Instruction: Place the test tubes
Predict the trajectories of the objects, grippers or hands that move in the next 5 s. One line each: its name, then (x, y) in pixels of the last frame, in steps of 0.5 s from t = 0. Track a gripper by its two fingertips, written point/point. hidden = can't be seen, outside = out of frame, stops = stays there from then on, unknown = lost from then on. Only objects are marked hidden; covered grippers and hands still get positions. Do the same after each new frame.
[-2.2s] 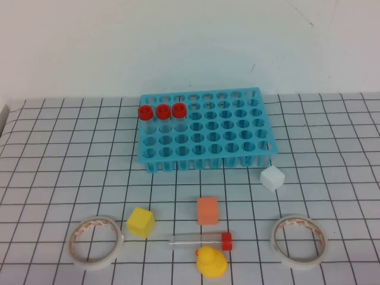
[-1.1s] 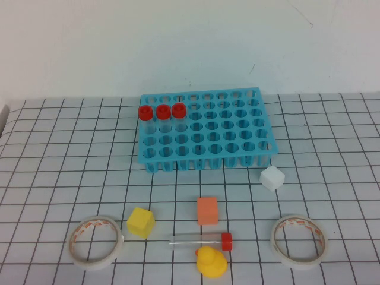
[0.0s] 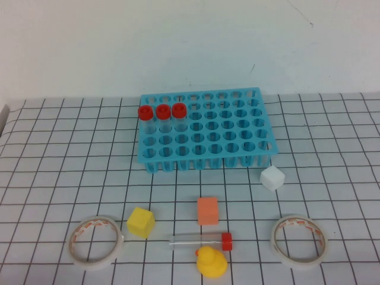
clear test tube with red cap: (201, 242) (201, 242) (201, 242) (201, 242) (201, 242) (201, 242) (201, 242) (201, 242) (210, 225) (199, 201) (156, 165)
yellow rubber duck: (211, 262) (211, 262) (211, 262) (211, 262) (211, 262) (211, 262) (211, 262) (211, 262) (208, 270) (206, 274) (206, 274)
left gripper: outside outside outside outside outside (132, 257)/(167, 240) (164, 256)/(179, 245) (172, 263)/(183, 248) (181, 256)/(192, 242) (180, 242)/(188, 226) (164, 216)/(165, 193)

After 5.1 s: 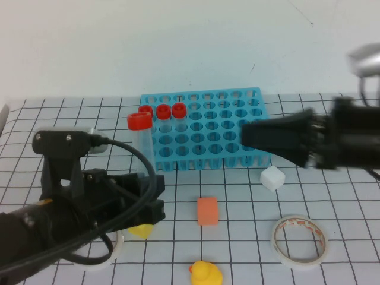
clear test tube with red cap: (145, 156) (144, 154) (144, 154) (150, 159) (156, 163) (164, 153) (183, 116) (192, 95) (201, 94) (209, 95) (212, 97)
left gripper: (160, 209)/(159, 184) (160, 209)/(159, 183) (159, 209)/(157, 181) (164, 210)/(159, 186) (169, 211)/(161, 190) (168, 220)/(164, 189) (100, 241)/(94, 164) outside outside outside outside
right gripper: (242, 137)/(249, 127) (164, 127)/(174, 116) (129, 131)/(140, 120) (126, 134)/(136, 124) (128, 135)/(136, 127) (136, 126)/(145, 119) (153, 97)/(167, 83) (162, 71)/(177, 56) (174, 69)/(188, 55) (188, 71)/(199, 58) (190, 81)/(199, 64)

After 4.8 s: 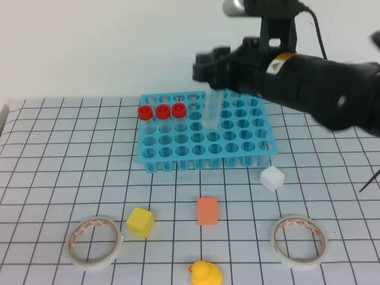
clear test tube with red cap: (214, 96) (210, 97) (205, 99) (204, 92) (198, 94) (198, 108) (203, 108) (200, 111) (198, 115) (196, 118) (196, 120)
right gripper: (195, 72)/(205, 60) (185, 90)/(193, 68) (176, 108)/(181, 75) (170, 103)/(179, 64) (165, 104)/(176, 67) (170, 120)/(181, 88) (177, 117)/(190, 86) (176, 121)/(187, 91) (174, 125)/(185, 96) (190, 111)/(199, 78) (219, 83)/(224, 46)

